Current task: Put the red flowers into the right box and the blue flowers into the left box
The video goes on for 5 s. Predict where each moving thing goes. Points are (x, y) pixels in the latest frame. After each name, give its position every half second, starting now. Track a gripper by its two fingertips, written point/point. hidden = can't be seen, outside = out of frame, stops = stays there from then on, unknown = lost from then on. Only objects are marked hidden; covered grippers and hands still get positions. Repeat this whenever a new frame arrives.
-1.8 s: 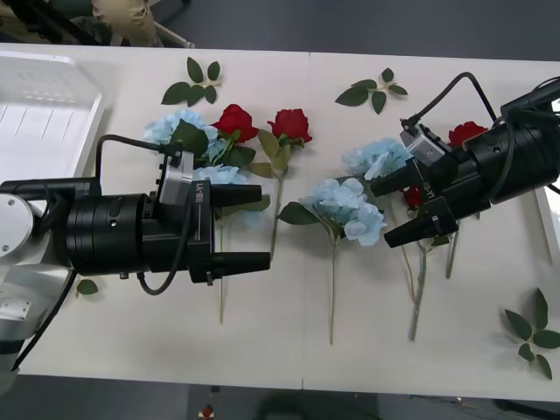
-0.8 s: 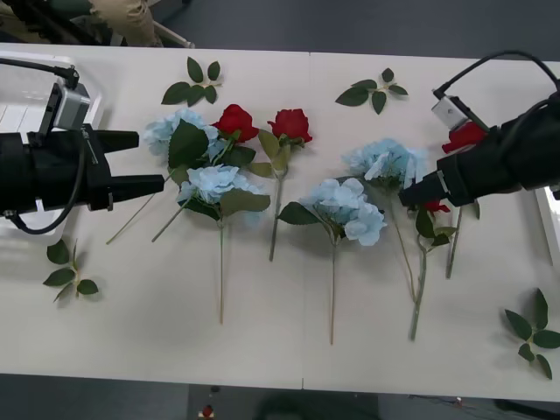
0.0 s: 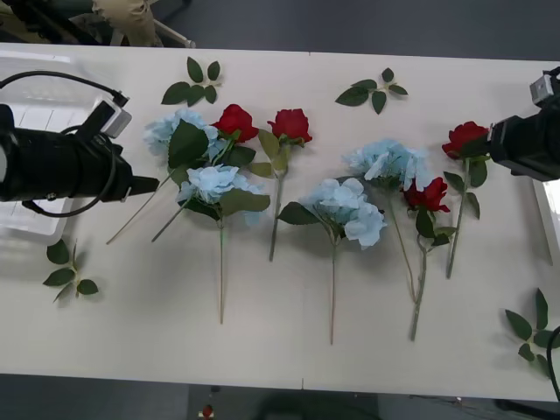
blue hydrangea: (173, 157) (173, 157) (173, 157) (173, 157) (167, 139) (147, 109) (2, 68) (7, 132) (5, 136) stops
red rose: (464, 182) (464, 182) (464, 182) (464, 182) (464, 182) (464, 182) (469, 177) (511, 153) hidden hidden hidden
left gripper: (159, 185)/(138, 166) (163, 195)/(144, 178) (164, 200)/(145, 182) (164, 204)/(147, 187) (150, 188)/(137, 175) (129, 163)/(123, 157) outside outside outside (113, 134)/(84, 114) (184, 154)/(160, 141)
right gripper: (462, 150)/(486, 136) (463, 154)/(485, 141) (452, 163)/(477, 152) (442, 173)/(470, 163) (442, 179)/(467, 170) (448, 184)/(467, 176) (458, 180)/(464, 176) (497, 156)/(503, 151) outside outside outside

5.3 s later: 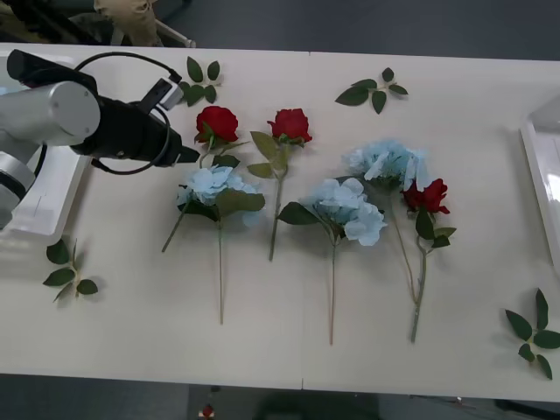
red rose: (208, 163) (208, 163) (207, 164) (200, 146) (214, 92) (280, 80) (342, 71) (390, 78) (409, 81) stops
red rose: (425, 240) (425, 240) (425, 240) (425, 240) (425, 240) (425, 240) (426, 240) (427, 239) (435, 239) (443, 229) (490, 178)
left gripper: (200, 157)/(178, 145) (213, 165)/(190, 156) (204, 169)/(194, 163) (199, 158)/(194, 154) (216, 112)/(212, 107) (284, 106)/(281, 100) (347, 103)/(345, 96) (395, 114)/(392, 106) (414, 118)/(411, 110) stops
right gripper: outside outside outside (539, 169)/(558, 156) (516, 212)/(543, 198) (464, 228)/(489, 215) (422, 240)/(445, 229) (419, 234)/(438, 225) (423, 229)/(434, 223) (429, 216)/(435, 212) (477, 167)/(483, 163)

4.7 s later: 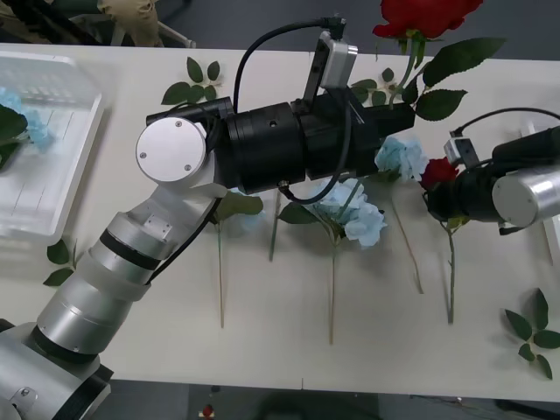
red rose: (446, 222) (520, 149) hidden hidden hidden hidden hidden hidden hidden hidden hidden
right gripper: (431, 208)/(437, 204) (507, 140)/(513, 136) outside outside outside outside outside outside outside (507, 171)/(531, 199) (448, 163)/(470, 190)

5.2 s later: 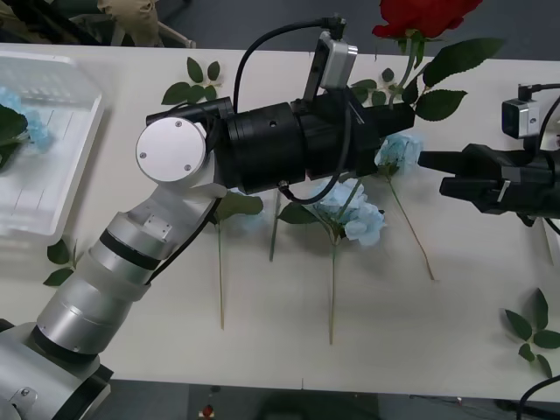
red rose: (409, 81) (409, 81) (409, 81) (409, 81) (409, 81) (403, 77) (400, 76) (407, 82) (468, 88) hidden hidden
left gripper: (414, 118)/(411, 110) (414, 118)/(411, 110) (414, 118)/(411, 110) (414, 118)/(411, 110) (414, 118)/(411, 110) (420, 124)/(405, 105) (426, 130)/(400, 100) (433, 138)/(394, 95) (426, 142)/(387, 99) (365, 172)/(327, 135) (290, 209)/(255, 180)
right gripper: (418, 159)/(440, 186) (380, 197)/(404, 226) (353, 201)/(378, 232) (334, 193)/(353, 221) (322, 192)/(333, 213) (323, 195)/(329, 208) (329, 198)/(331, 204) (356, 202)/(358, 207) (435, 204)/(437, 209) outside outside

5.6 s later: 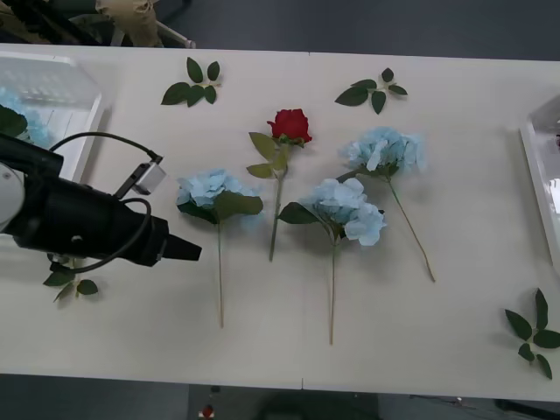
blue hydrangea: (220, 220) (220, 220) (220, 220) (222, 220) (228, 220) (232, 220) (223, 205) (131, 126) (24, 104) (4, 152) (14, 179)
left gripper: (200, 254)/(168, 233) (221, 258)/(190, 242) (235, 263)/(205, 249) (238, 266)/(209, 253) (239, 263)/(214, 251) (232, 253)/(221, 246) (212, 235)/(207, 230) (103, 155)/(98, 150) outside outside (7, 194)/(0, 170)
right gripper: outside outside outside outside (481, 185)/(506, 168) (421, 191)/(444, 176) (377, 201)/(400, 190) (368, 205)/(395, 196) (374, 207)/(401, 200) (380, 209)/(402, 203) (386, 209)/(397, 205)

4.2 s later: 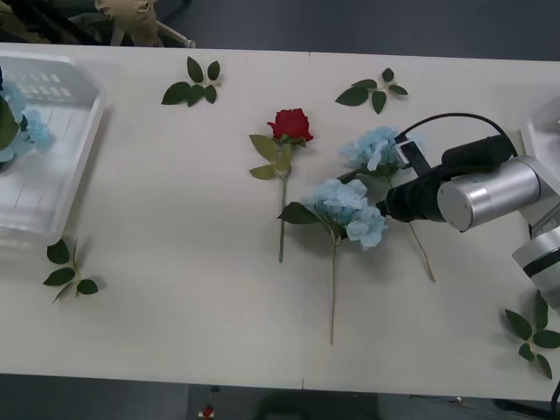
blue hydrangea: (2, 127) (5, 168) (19, 186) stops
blue hydrangea: (388, 178) (388, 178) (387, 177) (405, 137) (422, 102) (425, 84) (411, 84) (396, 84) (382, 86) (379, 87) (282, 81)
left gripper: outside outside (7, 194)/(0, 170) (101, 178)/(87, 145) (180, 208)/(163, 170) (240, 240)/(223, 200) (290, 229)/(268, 191) (340, 218)/(314, 181) (365, 201)/(346, 178) (356, 190)/(352, 185) (288, 190)/(285, 185)
right gripper: (376, 208)/(403, 201) (383, 210)/(402, 205) (388, 208)/(395, 205) (404, 171)/(410, 167) (416, 146)/(420, 141) (412, 138)/(414, 132) (387, 141)/(389, 134) (361, 143)/(363, 137) (342, 147)/(345, 141) (338, 145)/(340, 139) (339, 156)/(336, 128)

